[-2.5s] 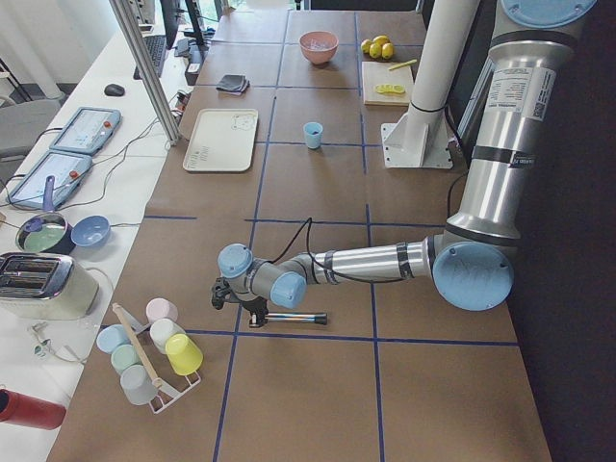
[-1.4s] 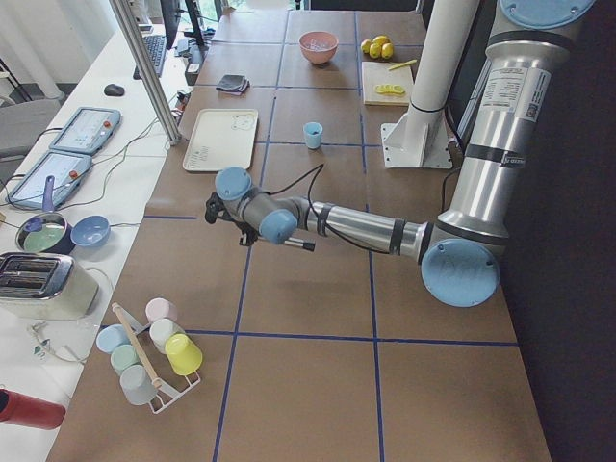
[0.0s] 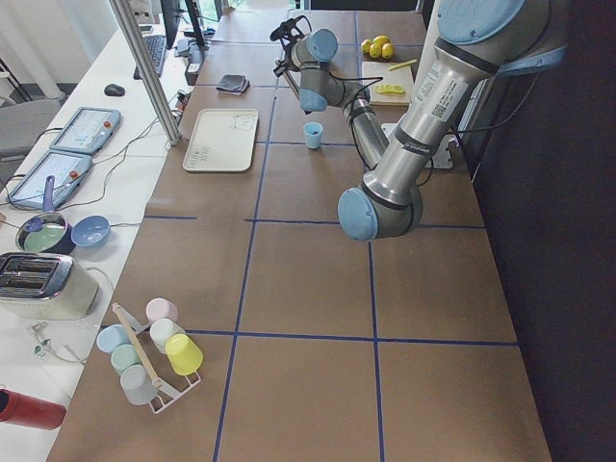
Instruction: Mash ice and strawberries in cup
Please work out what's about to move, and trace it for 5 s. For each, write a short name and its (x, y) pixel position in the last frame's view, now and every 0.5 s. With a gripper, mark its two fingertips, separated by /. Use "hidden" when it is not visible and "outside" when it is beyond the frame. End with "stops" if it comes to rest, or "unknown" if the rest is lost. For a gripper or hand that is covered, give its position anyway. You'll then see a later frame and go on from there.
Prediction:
steel muddler with black tip: (295, 90) (298, 96) (300, 102) (307, 109) (310, 108) (311, 103) (304, 105) (285, 117) (272, 137) (278, 186) (284, 234)
robot's left gripper: (277, 66)/(283, 61) (285, 71)/(291, 67) (290, 81)/(296, 78) (301, 87)/(307, 84) (300, 93)/(306, 90) (301, 93)/(307, 90) (299, 72)/(305, 68) (277, 72)/(283, 69) (252, 115)/(258, 112) (246, 187)/(251, 183) (255, 246)/(258, 240)

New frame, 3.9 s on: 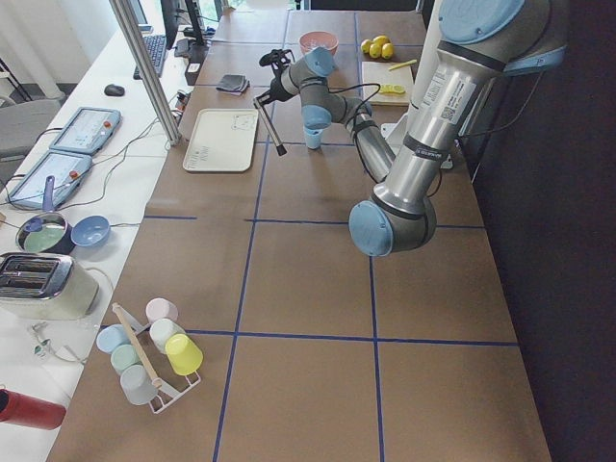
steel muddler with black tip: (270, 127) (277, 176) (283, 225) (289, 270) (295, 303) (297, 314) (298, 323) stops
robot's left gripper: (257, 104)/(263, 101) (246, 173)/(251, 169) (253, 234)/(256, 228) (265, 281)/(267, 273) (269, 309)/(271, 301) (273, 321)/(274, 313) (273, 326)/(274, 318) (272, 327)/(274, 319) (272, 327)/(273, 319) (270, 329)/(272, 320) (267, 330)/(271, 308)

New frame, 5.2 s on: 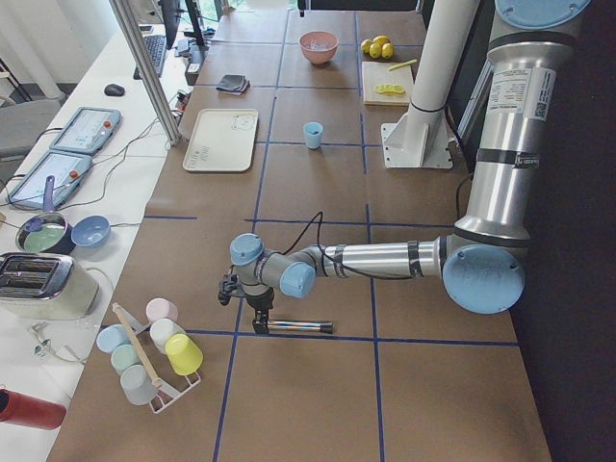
robot's left gripper: (266, 323)/(271, 297) (256, 291)/(262, 263) (250, 292)/(258, 259) (259, 306)/(262, 270) (260, 316)/(264, 282) (265, 316)/(270, 282) (273, 318)/(278, 283) (279, 317)/(283, 283) (289, 321)/(293, 286) (288, 328)/(294, 293) (278, 333)/(284, 299)
robot's right gripper: (302, 17)/(303, 10) (300, 13)/(301, 6) (299, 4)/outside (302, 5)/outside (303, 6)/outside (305, 8)/(306, 1) stops

